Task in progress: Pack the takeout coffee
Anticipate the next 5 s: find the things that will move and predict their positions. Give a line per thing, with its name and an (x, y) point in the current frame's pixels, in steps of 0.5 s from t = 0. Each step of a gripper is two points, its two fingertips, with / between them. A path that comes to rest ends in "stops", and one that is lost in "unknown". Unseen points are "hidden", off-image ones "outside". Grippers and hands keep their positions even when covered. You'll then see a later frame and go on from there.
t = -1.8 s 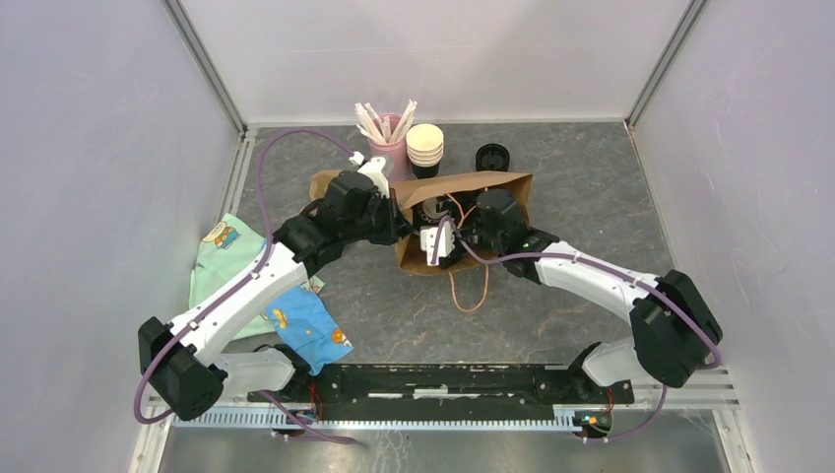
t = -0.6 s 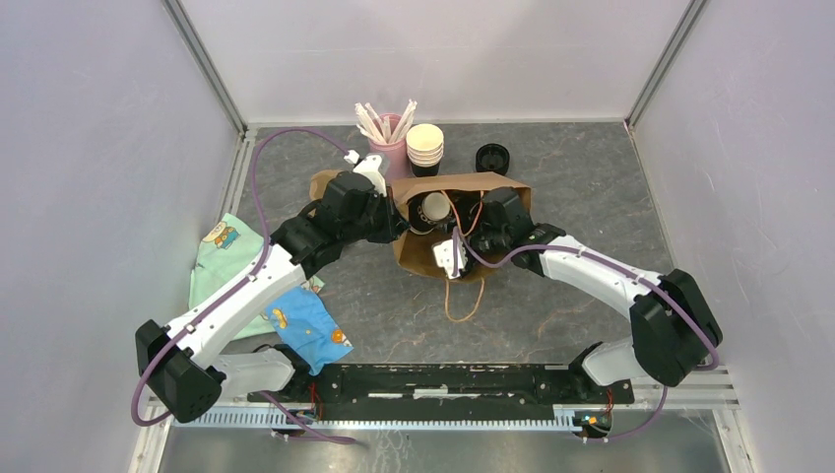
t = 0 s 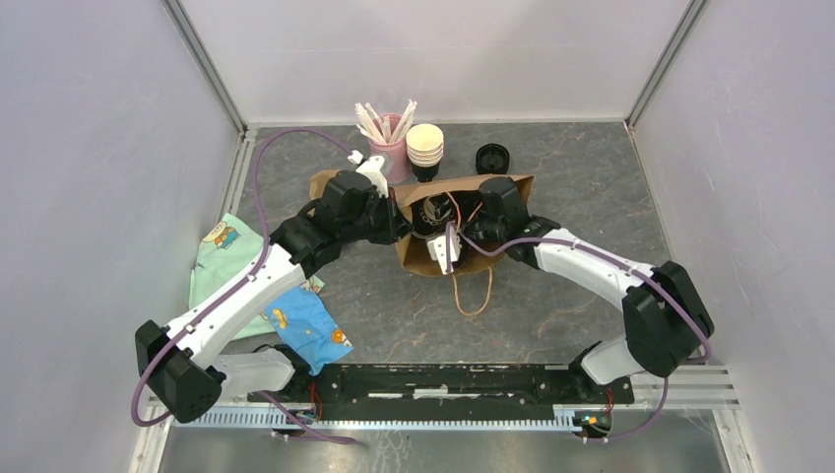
black lidded coffee cup: (436, 214) (432, 216) (427, 218) (425, 220) (424, 220) (425, 228) (432, 232) (436, 237) (435, 238) (430, 238) (413, 258)
robot's left gripper: (413, 227)/(413, 227) (413, 228)/(413, 228) (411, 228)/(411, 228) (407, 227)/(407, 227) (404, 216)/(404, 216) (405, 210)/(405, 210) (403, 207)/(403, 207) (404, 206)/(404, 206) (404, 203)/(404, 203) (396, 188)/(396, 188) (392, 180)/(392, 180)
robot's right gripper: (439, 234)/(429, 202) (436, 228)/(415, 203) (437, 226)/(415, 205) (434, 220)/(421, 208) (436, 231)/(423, 216) (435, 248)/(427, 228) (439, 250)/(437, 225) (448, 256)/(449, 229) (444, 254)/(447, 227) (441, 257)/(445, 229) (428, 268)/(429, 240)

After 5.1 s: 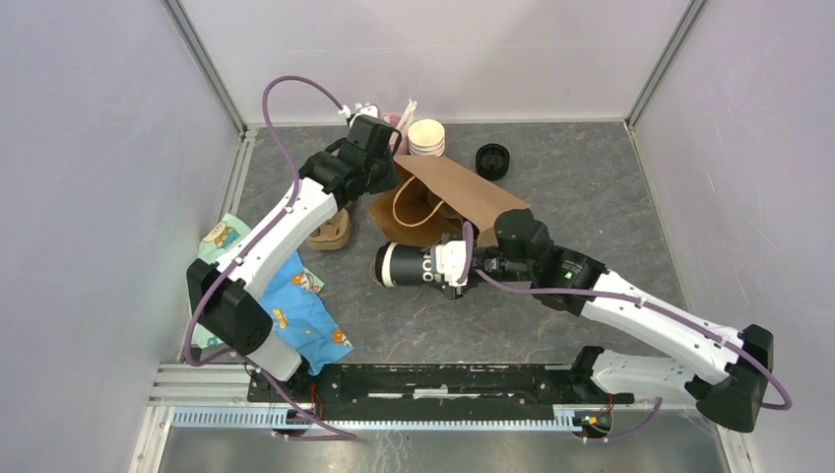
brown paper bag: (453, 213) (448, 216) (445, 217) (443, 215) (439, 212) stops
black lidded coffee cup: (407, 265) (406, 311) (411, 324) (413, 318) (415, 316) (410, 323) (402, 331) hidden hidden hidden hidden
black lidded coffee cup: hidden (468, 230) (467, 231) (466, 230) (463, 228) (458, 218) stops
cardboard cup carrier: (446, 208) (445, 208) (444, 208) (441, 207) (436, 205) stops
robot's right gripper: (422, 283)/(420, 255) (410, 331)/(402, 307) (429, 340)/(421, 307) (402, 328)/(398, 287) (394, 322)/(395, 282) (372, 330)/(389, 293) (367, 341)/(399, 310) (377, 357)/(407, 335) (388, 343)/(407, 330) (407, 349)/(423, 336) (399, 329)/(406, 325)

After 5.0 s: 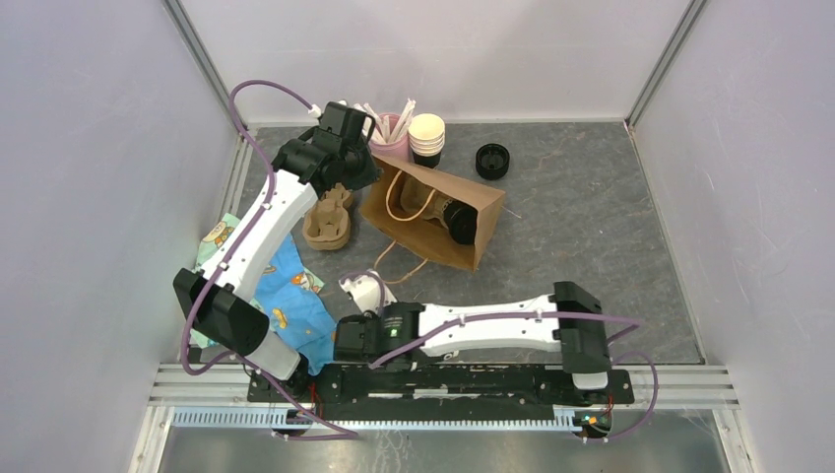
brown paper bag: (433, 212) (434, 212) (438, 206) (445, 201) (452, 196) (459, 191) (451, 208) (455, 222) (459, 235) stops
black lidded coffee cup: (458, 220) (458, 221) (460, 220) (464, 214) (468, 208) (472, 203) (470, 216) (472, 229) (474, 243) stops
cardboard cup carrier: (431, 204) (431, 205) (433, 203) (437, 203) (443, 204) (447, 205) (446, 218) (449, 222) stops
robot's left gripper: (377, 177)/(377, 177) (377, 174)/(377, 174) (379, 172)/(379, 172) (382, 173)/(382, 173) (391, 185)/(391, 185) (401, 188)/(401, 188) (406, 203)/(406, 203) (406, 216)/(406, 216) (407, 220)/(407, 220) stops
robot's right gripper: (400, 331)/(406, 327) (412, 298)/(418, 296) (415, 306)/(420, 305) (415, 311)/(433, 308) (444, 328)/(471, 305) (474, 317)/(503, 287) (463, 228)/(491, 217) (464, 253)/(488, 243) (467, 264)/(486, 234) (476, 259)/(476, 229) (488, 275)/(481, 244)

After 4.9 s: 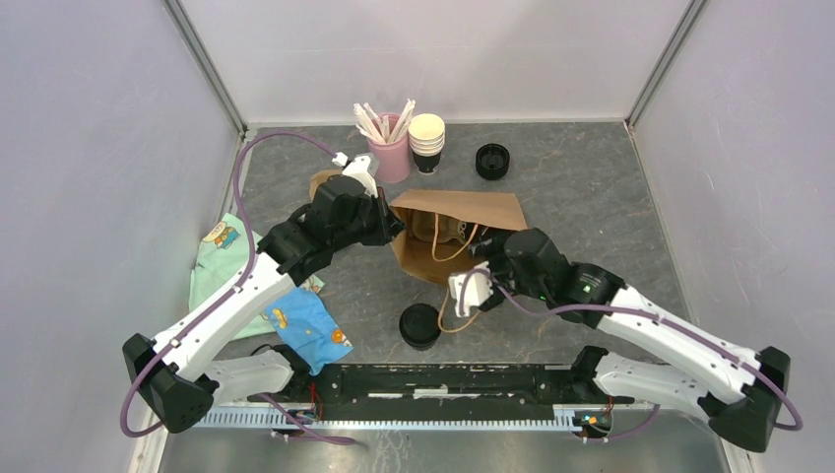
brown paper bag: (458, 239) (458, 238) (460, 242) (458, 237) (459, 233) (461, 236) (459, 240) (456, 230) (453, 226) stops
robot's left gripper: (403, 224)/(403, 224) (405, 225)/(405, 225) (407, 230)/(407, 230) (405, 233)/(405, 233) (407, 233)/(407, 233) (405, 233)/(405, 233) (406, 231)/(406, 231) (402, 227)/(402, 227) (388, 220)/(394, 220) (362, 225)/(385, 223) (388, 226)/(390, 226)
robot's right gripper: (484, 272)/(478, 240) (486, 265)/(478, 247) (483, 255)/(469, 224) (487, 259)/(476, 223) (485, 249)/(484, 212) (481, 249)/(487, 211) (483, 249)/(488, 213) (484, 240)/(487, 212) (478, 238)/(483, 210) stops

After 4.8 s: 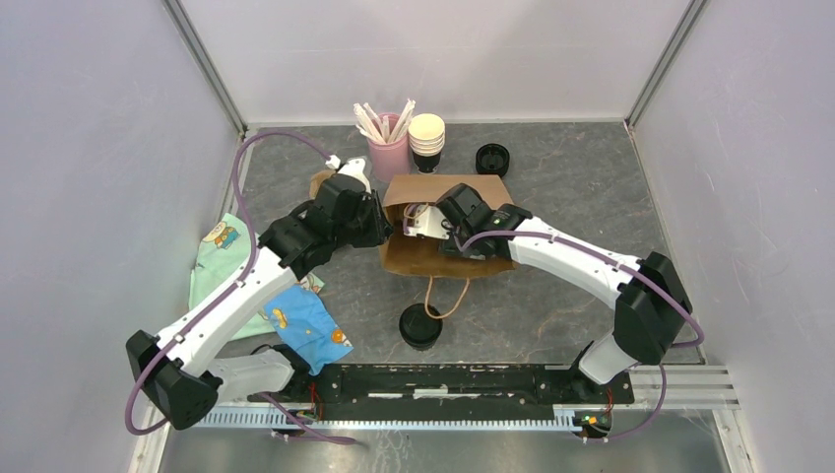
brown paper bag: (447, 227) (451, 220) (449, 219) (447, 217) (442, 214) (435, 203) (433, 200) stops
black lidded coffee cup: hidden hidden (424, 218) (424, 219) (429, 215) (459, 136) (500, 200) (533, 263) (521, 274) (522, 299) (522, 300)
cardboard cup carrier: hidden hidden hidden (440, 209) (438, 207) (433, 203) (426, 204) (419, 205) (417, 201) stops
robot's left gripper: (386, 229)/(391, 228) (391, 216)/(391, 216) (388, 209)/(388, 209) (387, 201)/(387, 201) (382, 195)/(382, 195) (377, 192)/(377, 192) (371, 193)/(371, 193) (367, 190)/(367, 190) (368, 186)/(368, 186) stops
robot's right gripper: (474, 242)/(479, 213) (456, 239)/(463, 210) (448, 251)/(454, 221) (448, 249)/(454, 216) (451, 246)/(458, 210) (460, 180)/(487, 149) (548, 150)/(580, 146) (527, 253)/(547, 266) (518, 261)/(534, 282) (517, 285)/(536, 309) (517, 287)/(541, 314)

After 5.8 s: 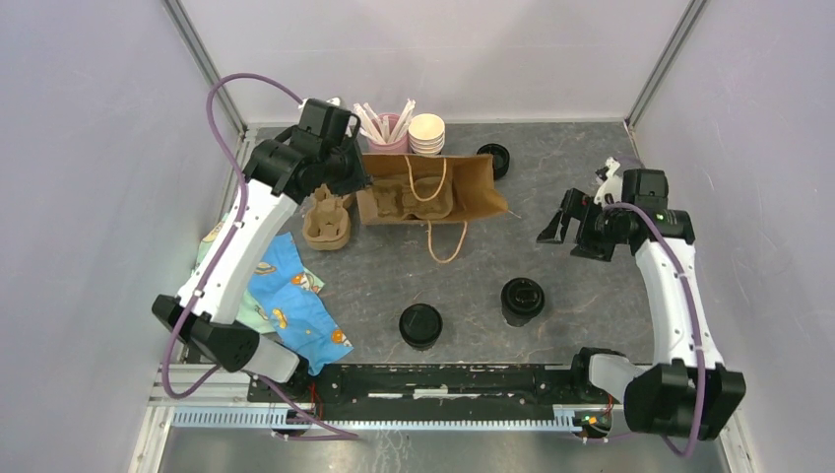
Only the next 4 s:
black lidded coffee cup: (523, 301) (523, 301) (523, 301) (523, 301) (523, 301) (523, 301) (529, 283) (539, 252) (550, 222)
robot's left gripper: (370, 183)/(370, 183) (360, 193)/(360, 193) (359, 195)/(359, 195) (360, 195)/(360, 195) (360, 195)/(360, 195) (360, 195)/(360, 195) (360, 195)/(360, 195) (363, 196)/(363, 196) (369, 201)/(369, 201)
robot's right gripper: (538, 238)/(568, 251) (507, 260)/(540, 243) (503, 306)/(532, 282) (509, 309)/(540, 286) (511, 308)/(540, 287) (511, 308)/(539, 288) (514, 308)/(538, 291) (517, 305)/(541, 288) (543, 229)/(575, 210)

